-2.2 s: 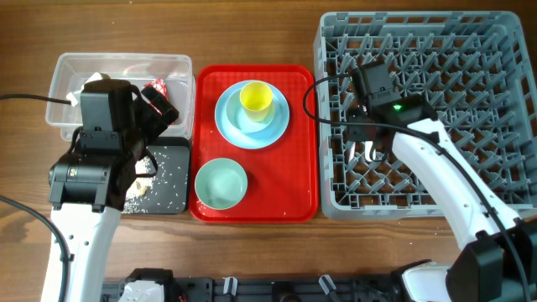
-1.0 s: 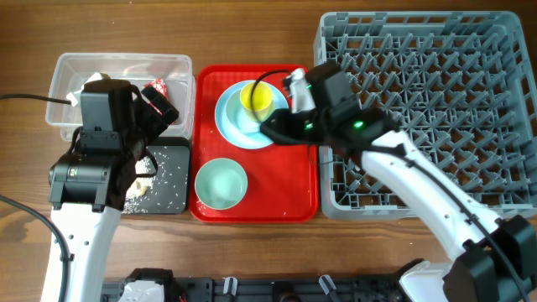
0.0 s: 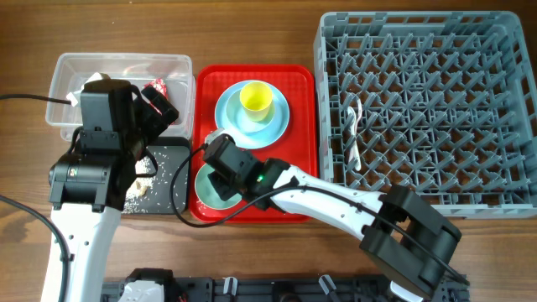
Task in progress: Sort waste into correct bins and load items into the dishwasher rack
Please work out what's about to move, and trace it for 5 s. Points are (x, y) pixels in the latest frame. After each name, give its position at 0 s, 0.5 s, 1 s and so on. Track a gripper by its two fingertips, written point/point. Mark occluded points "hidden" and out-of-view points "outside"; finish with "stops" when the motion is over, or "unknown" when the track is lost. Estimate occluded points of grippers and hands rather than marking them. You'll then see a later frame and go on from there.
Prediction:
mint green bowl: (221, 184) (235, 177) (258, 167) (260, 167) (261, 168) (264, 162) (274, 133) (283, 103) (322, 106) (336, 133) (343, 148)
robot's right gripper: (221, 170)/(222, 170) (249, 161)/(249, 161) (256, 140)/(265, 138) (222, 172)/(232, 167) (230, 180)/(240, 173) (232, 178)/(240, 173) (237, 173)/(238, 173) (246, 131)/(247, 131) (342, 96)/(342, 96) (344, 125)/(344, 125) (350, 138)/(350, 138)

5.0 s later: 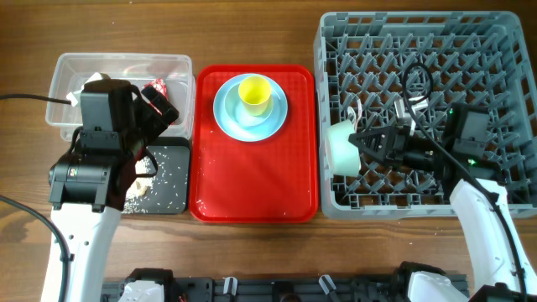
mint green bowl: (343, 148) (351, 152) (357, 168) (361, 177) stops
yellow cup: (254, 95) (254, 95) (254, 95) (254, 95) (254, 95) (254, 95) (254, 99) (253, 99) hidden hidden (305, 66)
robot's right gripper: (350, 138)/(350, 138) (363, 139)/(363, 139) (374, 129)/(376, 131) (383, 128)/(391, 136) (305, 60)/(327, 55) (241, 94)/(253, 87) (246, 99)/(253, 95) (240, 89)/(244, 87) (242, 110)/(249, 105) (247, 109)/(247, 109) (305, 69)/(305, 69)

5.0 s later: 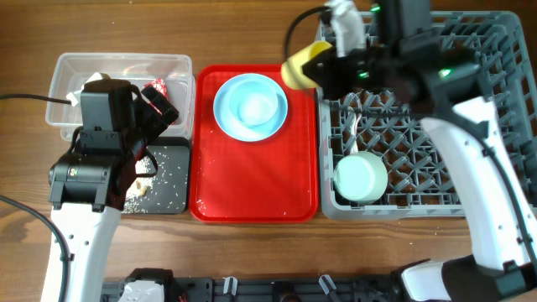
yellow cup: (305, 66) (347, 93) (363, 101) (359, 104) (359, 105) (368, 99) (373, 118) (373, 118) (375, 124) stops
robot's right gripper: (305, 69)/(305, 69) (362, 93)/(362, 93) (377, 99)/(377, 99) (374, 102)/(374, 102) (373, 105)/(373, 105) (376, 112)/(376, 113) (415, 122)/(420, 125) (389, 93)/(389, 93) (383, 118)/(384, 118) (364, 74)/(366, 74) (229, 111)/(239, 104)

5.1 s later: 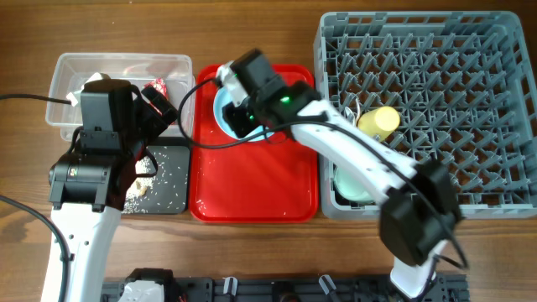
light blue bowl: hidden (253, 102) (253, 102) (253, 102) (253, 102) (282, 79) (340, 48) (341, 79) (353, 86) stops
robot's right gripper: (225, 119)/(235, 112) (229, 125)/(238, 119) (225, 115)/(234, 108) (236, 111)/(245, 105) (240, 116)/(246, 112) (259, 57)/(260, 57) (353, 43)/(353, 43) (348, 72)/(348, 72) (374, 72)/(373, 78) (415, 68)/(419, 73) (340, 71)/(342, 71)

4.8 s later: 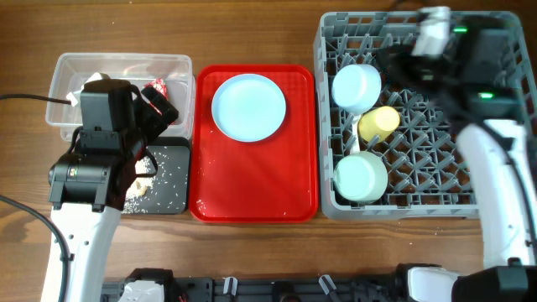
light blue plate: (248, 107) (248, 107) (248, 107) (248, 107) (248, 107) (248, 107) (249, 112) (252, 123) (254, 135) (254, 140) (254, 141)
robot's right gripper: (367, 56)/(369, 56) (360, 91)/(363, 91) (345, 77)/(345, 77) (361, 94)/(363, 94) (299, 54)/(309, 50) (238, 105)/(250, 100) (231, 148)/(244, 147) (227, 148)/(237, 146) (274, 117)/(289, 112) (284, 124)/(298, 118) (280, 127)/(289, 123)

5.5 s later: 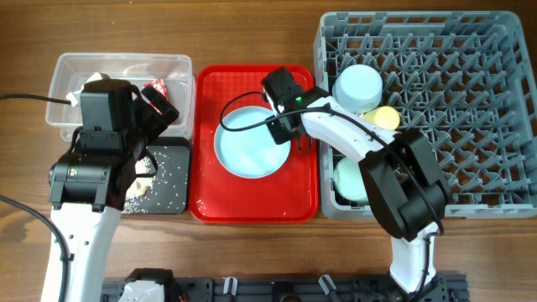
light blue plate: (253, 142) (262, 75) hidden (419, 57) (418, 59) (417, 63) stops
robot's right gripper: (284, 129)/(284, 128) (300, 53)/(300, 53) (468, 8)/(468, 8) (459, 35)/(460, 35) (437, 48)/(444, 45) (408, 50)/(454, 35) (340, 40)/(387, 25) (336, 42)/(382, 26) (387, 45)/(456, 19) (462, 232)/outside (411, 206)/(482, 180)

